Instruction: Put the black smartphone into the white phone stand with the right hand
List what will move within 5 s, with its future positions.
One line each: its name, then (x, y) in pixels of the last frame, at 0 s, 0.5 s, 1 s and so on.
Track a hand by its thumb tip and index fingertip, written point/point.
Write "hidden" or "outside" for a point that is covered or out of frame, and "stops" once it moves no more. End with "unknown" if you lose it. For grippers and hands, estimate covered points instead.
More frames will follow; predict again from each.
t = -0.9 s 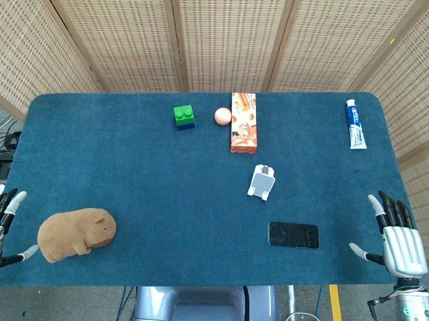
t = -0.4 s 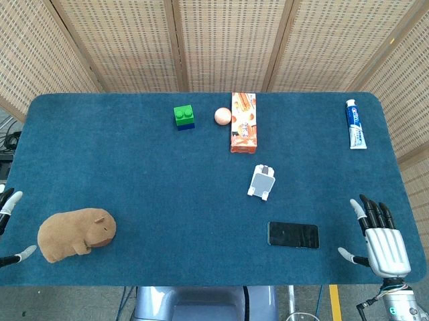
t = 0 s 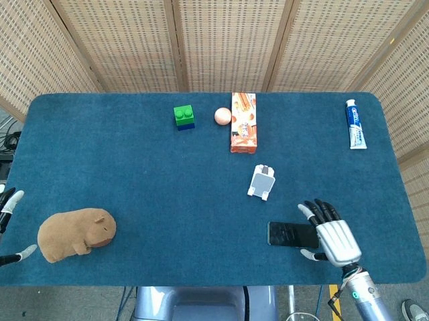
black smartphone: (293, 235) (293, 235) (293, 235) (293, 235) (293, 235) (293, 235) (289, 236) (284, 226) (269, 193) (270, 184) (271, 179)
left robot hand: (36, 246)/(23, 192) (36, 245)/(22, 191) (34, 244)/(20, 190) (36, 244)/(23, 190) (37, 245)/(24, 190) (38, 245)/(27, 191) (39, 246)/(27, 192) (38, 245)/(27, 191) (38, 241)/(27, 187) (40, 238)/(31, 184) (43, 236)/(34, 182)
right robot hand: (301, 251)/(299, 205) (290, 251)/(290, 215) (296, 249)/(296, 215) (297, 250)/(296, 217) (296, 250)/(294, 217) (296, 249)/(294, 218) (293, 250)/(292, 220) (290, 241)/(288, 211) (280, 206)/(271, 179) (283, 191)/(262, 172) (285, 181)/(256, 169)

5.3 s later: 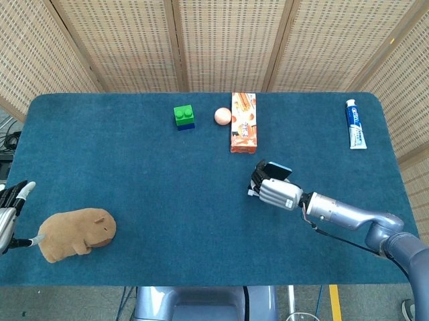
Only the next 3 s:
right robot hand: (286, 181)/(255, 171) (284, 183)/(256, 168) (285, 182)/(257, 166) (286, 180)/(258, 165) (286, 180)/(257, 165) (296, 185)/(267, 160) (333, 201)/(316, 161)

